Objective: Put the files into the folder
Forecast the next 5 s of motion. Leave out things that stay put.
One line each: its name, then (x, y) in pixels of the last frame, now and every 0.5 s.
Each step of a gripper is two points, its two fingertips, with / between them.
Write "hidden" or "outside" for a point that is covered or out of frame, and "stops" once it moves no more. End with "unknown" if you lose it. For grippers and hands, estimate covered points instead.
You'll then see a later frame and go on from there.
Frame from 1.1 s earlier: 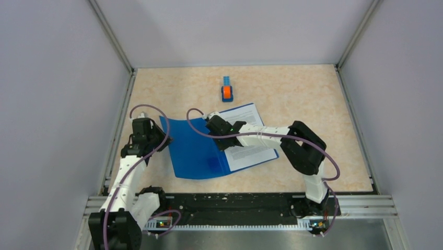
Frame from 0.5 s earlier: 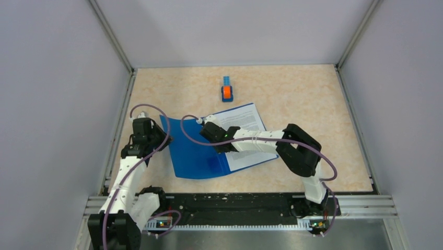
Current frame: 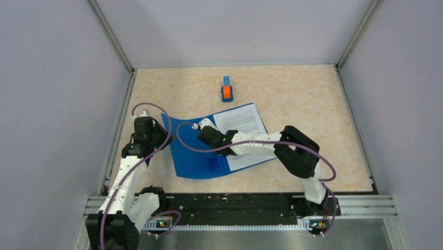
printed white paper sheets: (244, 137) (241, 135) (238, 133) (238, 134) (237, 141) (228, 146) (226, 148) (226, 148) hidden hidden hidden
robot's left gripper: (175, 137)/(175, 137) (175, 135)/(175, 135) (175, 132)/(175, 132) (175, 130)/(175, 130) (175, 127)/(175, 127) (174, 119)/(174, 119) (187, 121)/(199, 119) (210, 127)/(221, 125) (217, 143)/(230, 140) (214, 144)/(229, 141) (196, 116)/(214, 114)
robot's right gripper: (221, 148)/(221, 148) (220, 148)/(220, 147) (216, 146)/(216, 146) (214, 144)/(215, 144) (209, 151)/(212, 149) (225, 125)/(232, 124) (238, 128)/(245, 127) (247, 119)/(255, 119) (258, 112)/(269, 113) (257, 115)/(270, 116) (252, 115)/(270, 116)

